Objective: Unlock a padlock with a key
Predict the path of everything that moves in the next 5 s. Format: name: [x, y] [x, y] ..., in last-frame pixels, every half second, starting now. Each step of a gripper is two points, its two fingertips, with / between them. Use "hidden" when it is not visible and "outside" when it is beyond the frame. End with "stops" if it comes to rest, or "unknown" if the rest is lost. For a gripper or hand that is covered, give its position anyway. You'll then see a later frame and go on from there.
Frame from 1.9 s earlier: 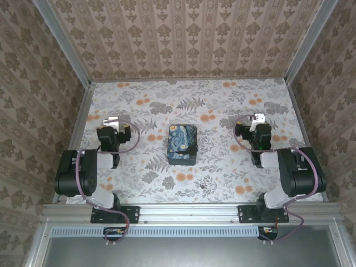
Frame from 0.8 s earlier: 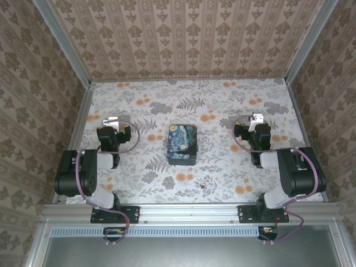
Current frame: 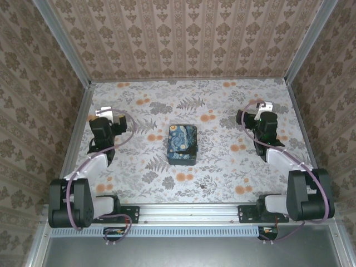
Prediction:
blue Starry Night tin box: [182, 145] [182, 145] [178, 143] [172, 141] [165, 138] [166, 137] [170, 134] [176, 133] [181, 131] [186, 130] [186, 130]
robot's left gripper: [97, 118]/[118, 115] [101, 119]/[122, 113] [112, 125]/[131, 118] [118, 128]/[137, 120] [122, 133]/[140, 125] [139, 139]/[157, 132] [153, 136]/[170, 130] [164, 126]/[180, 120] [169, 128]/[184, 122] [162, 124]/[178, 118] [150, 132]/[165, 125]
robot's right gripper: [242, 111]/[261, 113] [219, 126]/[232, 130] [198, 157]/[211, 161] [162, 151]/[174, 154] [173, 132]/[184, 137] [181, 125]/[191, 129] [185, 132]/[193, 136] [192, 130]/[199, 135] [199, 126]/[204, 131] [205, 123]/[213, 131] [205, 152]/[215, 155]

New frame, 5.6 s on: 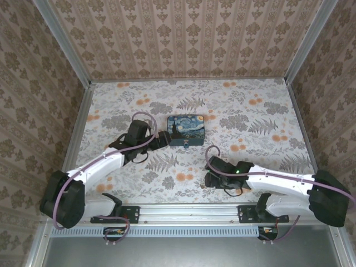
small padlock with key: [202, 186] hidden hidden hidden hidden hidden hidden hidden [191, 176] stops
robot's left gripper: [152, 142]/[168, 135] [154, 143]/[170, 137] [154, 144]/[170, 138] [154, 144]/[170, 138] [155, 144]/[171, 138] [156, 145]/[172, 140] [158, 148]/[174, 143] [158, 148]/[175, 143] [156, 147]/[173, 142] stops
robot's right gripper: [208, 182]/[219, 182] [201, 187]/[212, 187] [198, 187]/[210, 187] [195, 186]/[206, 186] [197, 187]/[204, 186] [190, 180]/[190, 180] [196, 176]/[197, 176] [192, 174]/[199, 175] [189, 172]/[196, 171] [187, 171]/[194, 170] [189, 172]/[200, 173]

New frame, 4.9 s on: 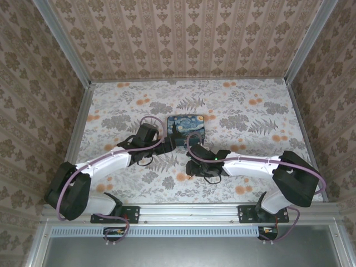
robot's left gripper: [156, 146]/[173, 142] [153, 145]/[170, 139] [148, 144]/[164, 138] [146, 145]/[161, 138] [148, 151]/[164, 144] [149, 151]/[165, 144] [152, 150]/[168, 144] [157, 152]/[172, 146] [157, 152]/[173, 146] [156, 150]/[172, 145] [155, 149]/[171, 144]
robot's right gripper: [189, 170]/[199, 171] [187, 172]/[198, 174] [185, 174]/[195, 176] [190, 173]/[195, 175] [190, 171]/[190, 171] [190, 169]/[190, 169] [190, 166]/[191, 167] [189, 165]/[190, 166] [182, 169]/[189, 170] [188, 172]/[197, 174] [187, 169]/[197, 173]

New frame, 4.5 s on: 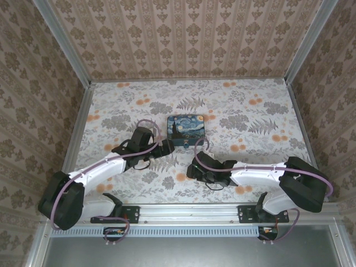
robot's left gripper: [156, 150]/[172, 144] [155, 150]/[170, 144] [154, 149]/[169, 143] [153, 149]/[168, 143] [152, 150]/[168, 144] [152, 151]/[168, 145] [153, 151]/[169, 146] [155, 152]/[170, 146] [162, 149]/[174, 142] [172, 148]/[183, 140] [178, 146]/[184, 140]
robot's right gripper: [189, 173]/[198, 175] [186, 169]/[196, 173] [183, 172]/[193, 174] [187, 173]/[193, 174] [188, 172]/[189, 172] [177, 167]/[178, 167] [177, 166]/[177, 166] [185, 163]/[185, 163] [197, 150]/[197, 150] stops

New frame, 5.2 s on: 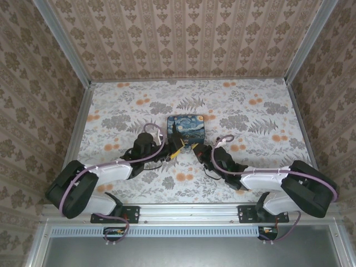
robot's left gripper: [180, 147]/[185, 141] [184, 145]/[186, 139] [183, 146]/[185, 141] [185, 145]/[186, 142] [185, 143]/[186, 142] [184, 143]/[185, 141] [185, 142]/[185, 142] [182, 141]/[182, 141] [182, 143]/[182, 143] [185, 142]/[185, 142] [186, 142]/[186, 142]
robot's right gripper: [193, 146]/[193, 147] [189, 144]/[189, 145] [189, 143]/[189, 143] [186, 143]/[187, 144] [187, 142]/[187, 143] [187, 143]/[187, 144] [188, 143]/[188, 144] [214, 131]/[216, 137] [198, 136]/[201, 138] [187, 140]/[189, 141] [187, 142]/[188, 142]

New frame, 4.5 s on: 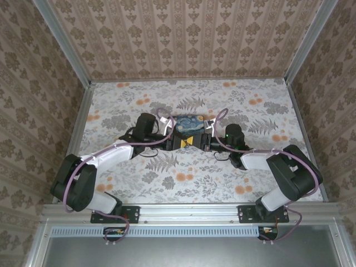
small padlock with key: [187, 143] [187, 143] [188, 143] [189, 143] [189, 139] stops
robot's left gripper: [185, 142]/[185, 142] [186, 142]/[186, 142] [186, 143]/[186, 143] [182, 137]/[188, 136] [177, 134]/[182, 130] [179, 126]/[181, 122] [184, 127]/[186, 124] [188, 131]/[190, 129] [189, 129]/[189, 129] stops
robot's right gripper: [187, 140]/[189, 141] [187, 142]/[188, 142] [187, 144]/[187, 144] [190, 146]/[190, 146] [194, 135]/[194, 135] [192, 134]/[193, 134] [192, 133]/[192, 134] [192, 134]/[192, 135] [192, 135]/[192, 135] [196, 133]/[198, 135] [196, 132]/[198, 134]

